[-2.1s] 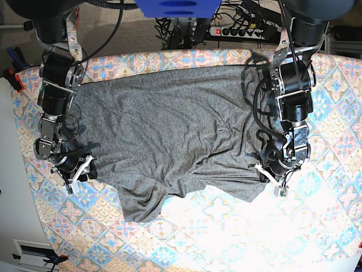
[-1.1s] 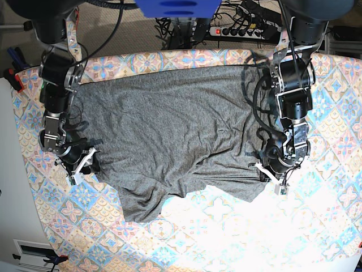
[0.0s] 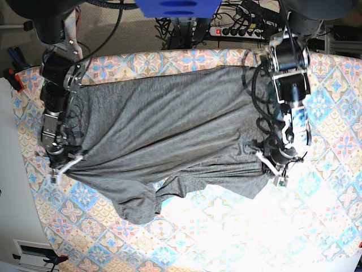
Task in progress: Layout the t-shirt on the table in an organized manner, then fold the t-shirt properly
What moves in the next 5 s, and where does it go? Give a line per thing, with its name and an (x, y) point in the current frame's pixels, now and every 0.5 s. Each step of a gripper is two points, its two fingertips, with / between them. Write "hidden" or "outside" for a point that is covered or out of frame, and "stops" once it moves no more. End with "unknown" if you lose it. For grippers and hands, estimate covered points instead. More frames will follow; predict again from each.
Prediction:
robot's left gripper: (268, 164)/(268, 164) (283, 162)/(282, 162) (282, 163)/(281, 163) (284, 164)/(278, 163) (276, 181)/(268, 180) (273, 183)/(266, 181) (267, 196)/(259, 193) (268, 187)/(260, 184) (264, 165)/(255, 162) (262, 151)/(253, 148) (259, 135)/(251, 133)
robot's right gripper: (67, 164)/(67, 164) (49, 178)/(49, 178) (52, 177)/(51, 177) (56, 180)/(49, 178) (56, 180)/(49, 177) (54, 178)/(47, 177) (57, 195)/(50, 194) (60, 191)/(52, 191) (73, 158)/(65, 159) (75, 153)/(67, 153) (78, 147)/(70, 147)

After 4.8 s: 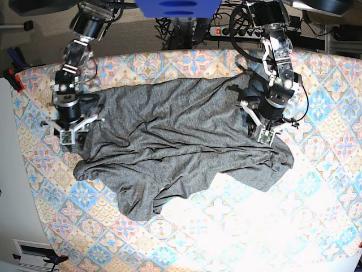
robot's left gripper: (260, 142)/(252, 139) (258, 128)/(250, 125) (253, 123)/(245, 120) (252, 116)/(244, 113) (252, 112)/(244, 109) (242, 107)/(235, 103) stops
robot's right gripper: (80, 145)/(71, 145) (75, 140)/(66, 140) (74, 137)/(66, 137) (76, 129)/(68, 128) (77, 126)/(68, 126) (76, 126)/(67, 126) (76, 126)/(67, 126) (76, 126)/(67, 126) (77, 124)/(68, 123) stops

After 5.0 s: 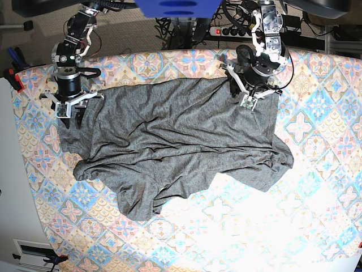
grey t-shirt: (170, 140) (170, 140) (170, 140) (170, 140) (171, 140) (171, 140) (171, 140) (155, 132) (148, 129) (148, 129) (148, 136)
robot's left gripper: (242, 105)/(235, 101) (243, 99)/(236, 96) (246, 98)/(238, 95) (246, 98)/(238, 95) (246, 99)/(238, 95) (245, 98)/(238, 95) (246, 98)/(239, 94) (246, 98)/(238, 94) (236, 93)/(232, 91) (235, 98)/(235, 98) (239, 115)/(238, 115)
robot's right gripper: (78, 122)/(69, 121) (64, 117)/(56, 115) (71, 110)/(60, 108) (76, 103)/(67, 99) (65, 111)/(55, 107) (92, 115)/(81, 113) (92, 111)/(91, 111) (57, 103)/(56, 102) (58, 105)/(57, 104) (51, 109)/(50, 108) (43, 115)/(42, 114)

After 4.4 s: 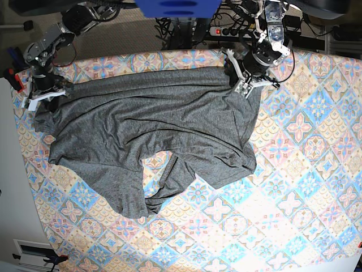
grey t-shirt: (148, 128) (148, 135) (147, 142) (147, 148) (147, 150) stops
robot's left gripper: (234, 92)/(233, 92) (237, 109)/(237, 109) (250, 133)/(250, 133) (260, 138)/(260, 138) (257, 140)/(257, 140) (254, 132)/(254, 131) (250, 124)/(246, 121) (253, 136)/(249, 132) stops
robot's right gripper: (57, 105)/(56, 104) (44, 113)/(43, 112) (52, 121)/(51, 120) (58, 137)/(57, 137) (63, 127)/(61, 127) (63, 130)/(62, 129) (69, 130)/(59, 126) (44, 151)/(32, 147) (63, 118)/(52, 114) (72, 106)/(61, 101) (84, 101)/(73, 97)

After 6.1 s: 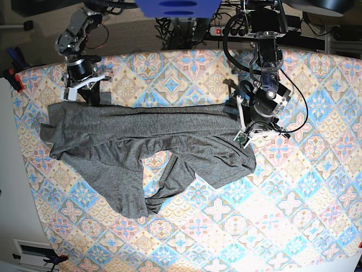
grey t-shirt: (148, 149) (149, 147) (148, 144) (146, 139) (145, 135) stops
robot's left gripper: (253, 135)/(249, 132) (228, 147)/(224, 143) (157, 146)/(155, 142) (151, 137)/(149, 133) (155, 137)/(152, 133) (137, 133)/(135, 129) (143, 121)/(140, 116) (155, 131)/(152, 127) (155, 131)/(152, 127) (160, 132)/(157, 128) (160, 132)/(157, 128)
robot's right gripper: (99, 97)/(98, 97) (93, 88)/(92, 88) (92, 83)/(91, 83) (71, 71)/(71, 71) (66, 68)/(66, 68) (69, 70)/(68, 69) (74, 73)/(67, 71) (74, 72)/(67, 71) (72, 72)/(68, 71) (66, 68)/(65, 67) (36, 75)/(35, 75)

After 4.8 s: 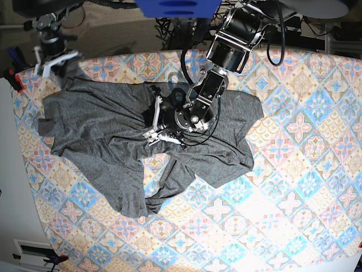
robot's left gripper: (160, 132)/(157, 128) (160, 132)/(157, 128) (160, 132)/(157, 128) (161, 132)/(159, 127) (161, 132)/(159, 128) (161, 132)/(159, 128) (169, 131)/(167, 127) (169, 131)/(166, 126) (156, 142)/(152, 137) (196, 152)/(191, 149) (225, 137)/(220, 135)
robot's right gripper: (61, 71)/(60, 71) (13, 87)/(12, 86) (9, 97)/(8, 97) outside outside outside outside outside outside outside (19, 126)/(18, 125)

